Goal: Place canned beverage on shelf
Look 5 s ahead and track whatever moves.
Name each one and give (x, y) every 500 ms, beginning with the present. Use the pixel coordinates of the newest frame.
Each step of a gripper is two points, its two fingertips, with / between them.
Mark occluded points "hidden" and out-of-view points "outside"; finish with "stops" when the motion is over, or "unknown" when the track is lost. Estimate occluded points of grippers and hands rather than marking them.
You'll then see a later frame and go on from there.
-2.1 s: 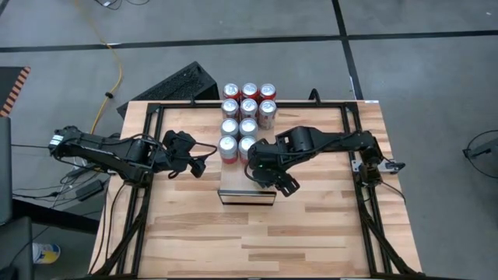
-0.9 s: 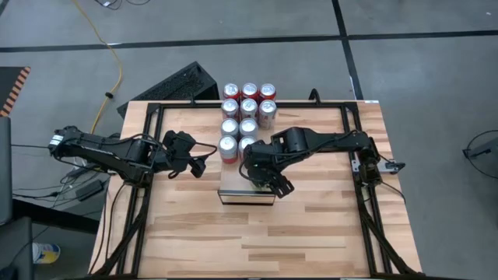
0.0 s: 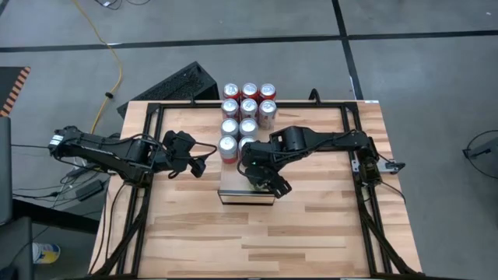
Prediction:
green beverage can: (260, 179) (260, 179) (260, 179) (260, 179) (260, 179) (254, 179) (247, 178) (241, 178) (235, 178) (229, 177) (228, 177)
robot's right gripper: (263, 188)/(253, 171) (264, 188)/(252, 167) (264, 187)/(255, 165) (279, 174)/(276, 152) (276, 176)/(278, 162) (273, 175)/(274, 170) (260, 176)/(260, 173) (255, 176)/(255, 173) (248, 176)/(248, 172) (241, 177)/(241, 173) (240, 175)/(240, 171)

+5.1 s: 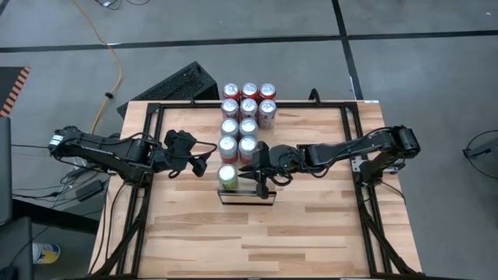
robot's left gripper: (198, 139)/(211, 152) (198, 139)/(211, 152) (196, 139)/(208, 151) (184, 126)/(192, 135) (184, 127)/(184, 146) (173, 127)/(171, 145) (166, 129)/(163, 143) (177, 138)/(176, 149) (189, 147)/(190, 159) (194, 154)/(195, 168) (194, 154)/(195, 168)
robot's right gripper: (239, 175)/(239, 172) (239, 176)/(239, 173) (250, 161)/(250, 157) (301, 141)/(300, 137) (321, 129)/(321, 124) (351, 119)/(351, 115) (362, 125)/(361, 121) (356, 126)/(355, 123) (326, 140)/(327, 138) (316, 149)/(316, 146) (310, 158)/(310, 156)

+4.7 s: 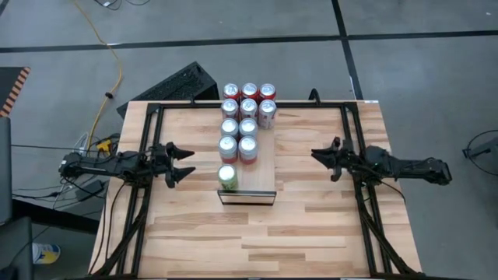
robot's left gripper: (194, 154)/(195, 168) (195, 155)/(195, 169) (194, 153)/(195, 166) (194, 154)/(195, 168) (194, 154)/(194, 170) (196, 165)/(192, 183) stops

